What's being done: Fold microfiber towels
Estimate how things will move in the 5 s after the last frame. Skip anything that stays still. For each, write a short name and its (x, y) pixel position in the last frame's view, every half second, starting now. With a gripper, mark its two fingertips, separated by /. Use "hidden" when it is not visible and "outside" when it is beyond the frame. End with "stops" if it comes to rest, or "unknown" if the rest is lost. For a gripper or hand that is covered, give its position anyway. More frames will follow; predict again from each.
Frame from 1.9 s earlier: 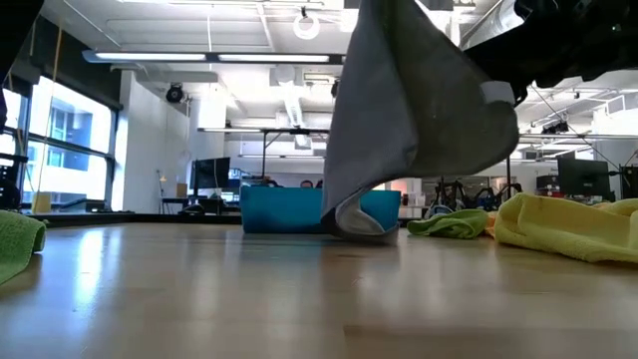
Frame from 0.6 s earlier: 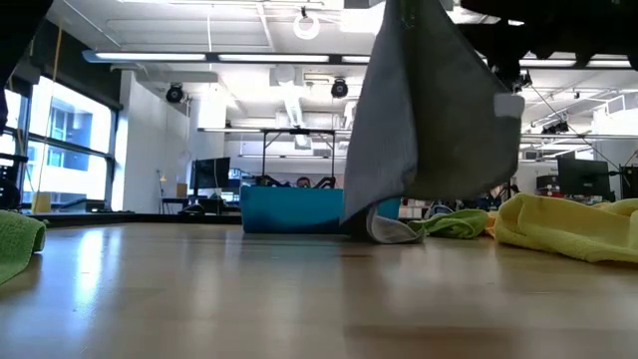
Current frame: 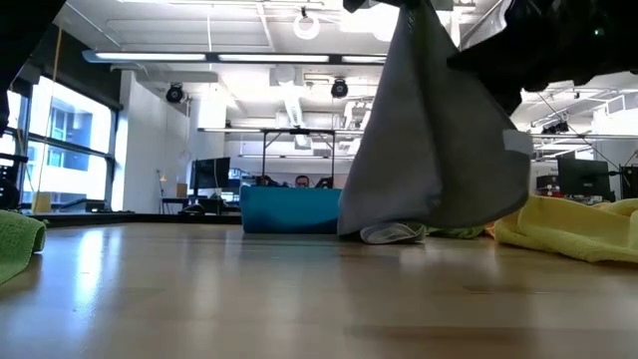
gray microfiber towel: (429, 140) (427, 145) (424, 150) (411, 152) (401, 125) (375, 135) (353, 123) (346, 119) (358, 139) (376, 170) (379, 182)
robot's left gripper: outside outside (404, 5)/(404, 5) (354, 26)/(354, 26) (302, 35)/(302, 35) (291, 21)/(291, 21) (287, 5)/(287, 5) (286, 3)/(286, 3) (260, 69)/(260, 69) (216, 83)/(216, 83) (206, 93)/(206, 93)
robot's right gripper: (445, 64)/(440, 80) (478, 162)/(477, 175) (485, 175)/(485, 178) (468, 148)/(468, 148) (468, 108)/(468, 108) (453, 71)/(453, 71) (422, 50)/(422, 50) (405, 47)/(405, 47) (466, 148)/(466, 148) (552, 213)/(552, 213) (526, 172)/(526, 172)

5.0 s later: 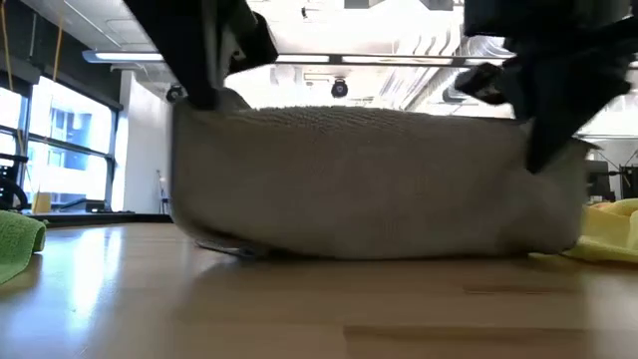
gray microfiber towel: (379, 182) (351, 140) (344, 110) (355, 104) (355, 121) (342, 153) (319, 189) (310, 221) (305, 229) (294, 234) (287, 239)
robot's left gripper: (206, 93)/(206, 93) (268, 16)/(268, 16) outside outside (264, 5)/(264, 5) (215, 40)/(215, 40) (197, 97)/(196, 97) (175, 188)/(175, 188) (175, 196)/(175, 196) (161, 196)/(161, 196) (157, 197)/(157, 197)
robot's right gripper: (526, 172)/(526, 172) (445, 89)/(445, 89) (453, 17)/(453, 17) (417, 28)/(417, 28) (430, 61)/(430, 61) (519, 169)/(519, 169) (470, 164)/(470, 164) (405, 208)/(405, 208) (383, 212)/(383, 212) (387, 215)/(376, 209) (391, 205)/(378, 197)

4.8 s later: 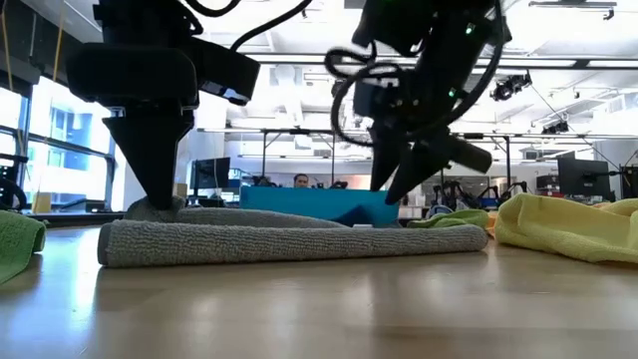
robot's left gripper: (158, 197)/(158, 197) (148, 198)/(148, 198) (143, 194)/(138, 198) (203, 167)/(192, 165) (159, 231)/(150, 234) (151, 231)/(143, 236) (198, 211)/(188, 213) (182, 231)/(173, 233) (186, 250)/(179, 253) (235, 228)/(231, 223) (228, 208)/(225, 207)
robot's right gripper: (386, 203)/(372, 191) (406, 234)/(394, 225) (410, 244)/(399, 235) (415, 246)/(407, 238) (415, 246)/(407, 239) (415, 246)/(406, 238) (389, 214)/(387, 211) (385, 210)/(394, 213) (423, 247)/(432, 244) (412, 228)/(416, 222) (390, 205)/(400, 204)

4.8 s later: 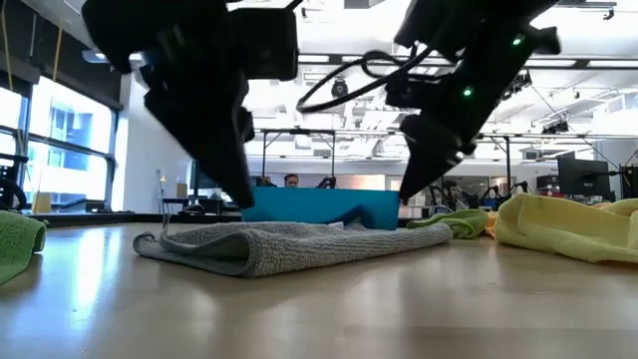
gray microfiber towel: (286, 245) (286, 245) (286, 245) (298, 244) (340, 240) (361, 227) (363, 212) (342, 217) (329, 220) (319, 235) (319, 235)
robot's left gripper: (243, 196)/(240, 191) (208, 223)/(204, 225) (203, 242)/(199, 246) (208, 237)/(204, 240) (211, 210)/(206, 212) (190, 162)/(181, 163) (161, 118)/(150, 119) (142, 76)/(128, 73) (145, 61)/(133, 58) (142, 60)/(130, 56) (153, 70)/(142, 67)
robot's right gripper: (399, 198)/(405, 195) (384, 226)/(401, 225) (385, 241)/(398, 241) (398, 244)/(401, 244) (426, 234)/(426, 234) (418, 194)/(418, 194) (363, 160)/(363, 160) (316, 186)/(316, 186) (299, 173)/(299, 173) (265, 149)/(285, 164) (399, 122)/(397, 124)

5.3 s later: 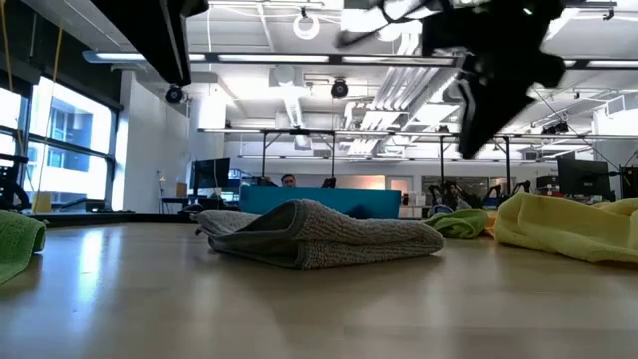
gray microfiber towel: (319, 235) (319, 235) (319, 235) (319, 235) (319, 236) (320, 235) (332, 219) (395, 160) (397, 167) (358, 179) (325, 190)
robot's left gripper: (180, 71)/(172, 68) (227, 78)/(216, 76) (264, 99)/(254, 98) (259, 174)/(234, 180) (288, 216)/(263, 234) (312, 236)/(297, 256) (322, 187)/(321, 187) (396, 99)/(396, 99) (382, 127)/(382, 127) (339, 153)/(340, 153) (303, 168)/(304, 168)
robot's right gripper: (465, 158)/(461, 152) (500, 149)/(497, 156) (498, 108)/(489, 121) (496, 117)/(488, 126) (497, 124)/(489, 131) (500, 133)/(491, 138) (500, 133)/(491, 138) (501, 138)/(493, 142) stops

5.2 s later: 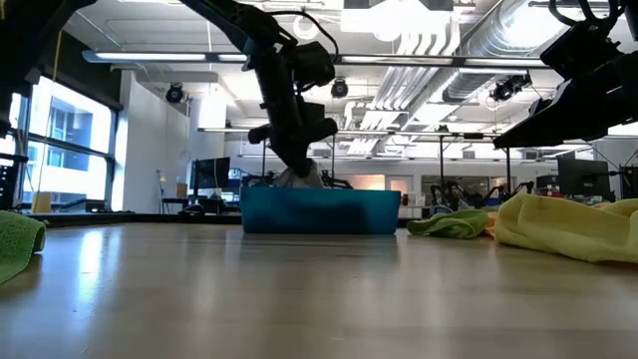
green microfiber towel: (12, 244) (12, 244) (12, 244) (11, 244) (10, 244) (8, 244) (11, 237) (87, 218) (267, 198) (447, 178) (475, 203)
robot's left gripper: (297, 170)/(298, 170) (311, 158)/(322, 157) (350, 108)/(359, 101) (116, 145)/(82, 137) outside outside outside (43, 179)/(39, 179) (342, 133)/(342, 133) outside (490, 33)/(490, 33)

